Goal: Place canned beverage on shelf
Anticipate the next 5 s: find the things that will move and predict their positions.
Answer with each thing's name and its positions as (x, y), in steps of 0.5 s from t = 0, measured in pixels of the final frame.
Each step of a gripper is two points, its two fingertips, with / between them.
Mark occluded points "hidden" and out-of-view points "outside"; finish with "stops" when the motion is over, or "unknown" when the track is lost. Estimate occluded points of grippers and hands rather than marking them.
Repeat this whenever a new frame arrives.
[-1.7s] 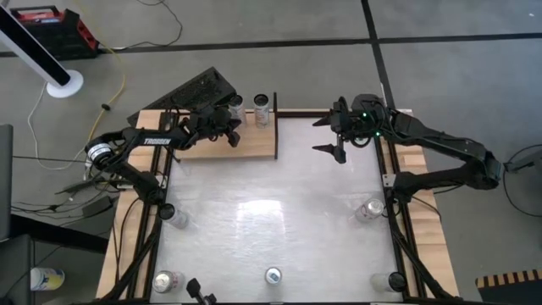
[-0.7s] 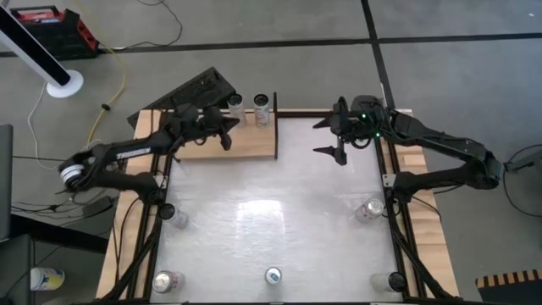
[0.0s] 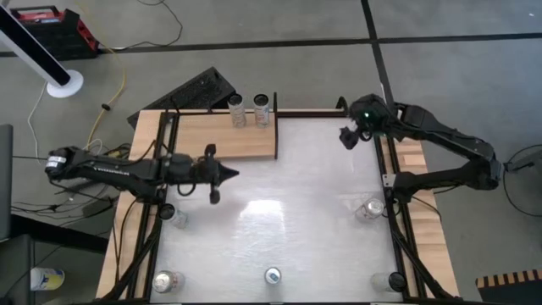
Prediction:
robot's left gripper: (239, 174)/(239, 174) (237, 179)/(237, 179) (238, 178)/(238, 178) (233, 185)/(233, 185) (217, 178)/(217, 178) (215, 185)/(215, 187) (217, 181)/(215, 192) stops
robot's right gripper: (340, 129)/(355, 115) (333, 147)/(345, 131) (332, 184)/(338, 164) (335, 196)/(350, 182) (342, 215)/(360, 200) (345, 222)/(362, 206) (338, 205)/(354, 188) (352, 140)/(374, 136) (353, 114)/(374, 114) (353, 118)/(373, 118) (354, 122)/(367, 121)

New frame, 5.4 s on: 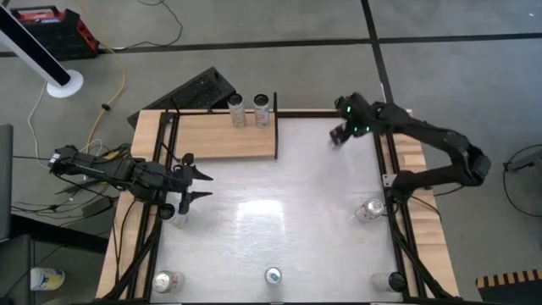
silver and blue beverage can: (340, 136) (320, 202) (314, 218) (306, 221) (306, 221) hidden hidden (306, 217) (306, 216) (308, 214) (310, 212)
robot's right gripper: (335, 135)/(346, 129) (320, 204)/(320, 190) (314, 221)/(314, 206) (311, 227)/(311, 206) (304, 212)/(315, 194) (294, 212)/(309, 197) (298, 216)/(312, 198) (300, 218)/(316, 201) (298, 223)/(313, 206) (309, 217)/(322, 199) (314, 235)/(306, 213)

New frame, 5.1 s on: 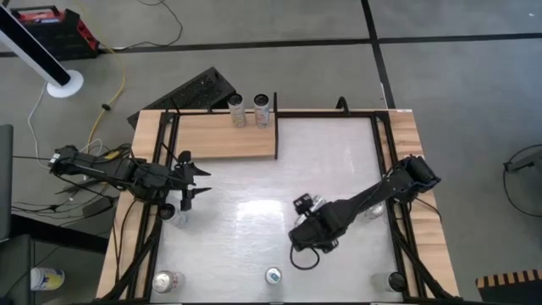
robot's right gripper: (314, 231)/(302, 212) (313, 221)/(299, 205) (307, 224)/(296, 211) (309, 221)/(302, 206) (318, 219)/(311, 201) (318, 216)/(314, 203) (319, 216)/(314, 205) (319, 219)/(313, 200) (320, 216)/(315, 202) (315, 215)/(311, 200) (311, 216)/(307, 201)

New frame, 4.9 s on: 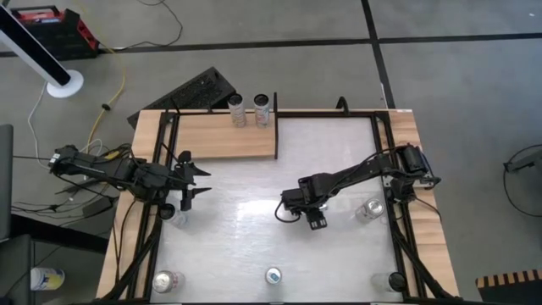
silver and blue beverage can: (313, 206) (307, 208) (303, 206) (302, 207) (298, 207) (295, 207) (283, 200) (271, 197) (260, 199) (249, 200) (247, 200)
robot's right gripper: (312, 216)/(308, 201) (306, 216)/(302, 201) (303, 213)/(299, 197) (305, 215)/(300, 196) (304, 212)/(301, 196) (304, 211)/(301, 200) (294, 206)/(291, 194) (276, 203)/(274, 189) (252, 208)/(250, 196) stops

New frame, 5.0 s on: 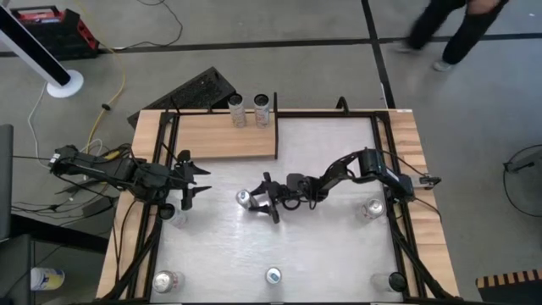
silver and blue beverage can: (247, 200) (254, 200) (258, 201) (257, 199) stops
robot's right gripper: (249, 210)/(247, 196) (251, 211)/(248, 196) (256, 211)/(252, 196) (256, 210)/(252, 195) (255, 207)/(252, 192) (253, 209)/(251, 190) (255, 201)/(253, 182) stops

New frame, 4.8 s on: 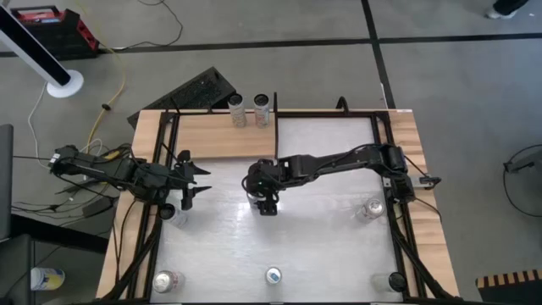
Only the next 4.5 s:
silver and blue beverage can: (255, 197) (254, 197) (247, 188) (229, 154) (245, 133) (251, 136) (254, 138) (257, 140) stops
robot's left gripper: (211, 174)/(212, 186) (211, 174)/(212, 187) (211, 174)/(212, 187) (211, 174)/(212, 187) (211, 174)/(212, 187) (211, 174)/(212, 187) (211, 174)/(212, 187) (211, 174)/(212, 187) (211, 174)/(212, 187) (220, 158)/(223, 171)
robot's right gripper: (255, 204)/(254, 183) (253, 202)/(253, 185) (245, 196)/(243, 181) (232, 156)/(231, 141) (246, 133)/(246, 120) (251, 138)/(251, 125) (256, 140)/(256, 126) (256, 141)/(257, 126) (253, 136)/(254, 119) (286, 136)/(287, 118)

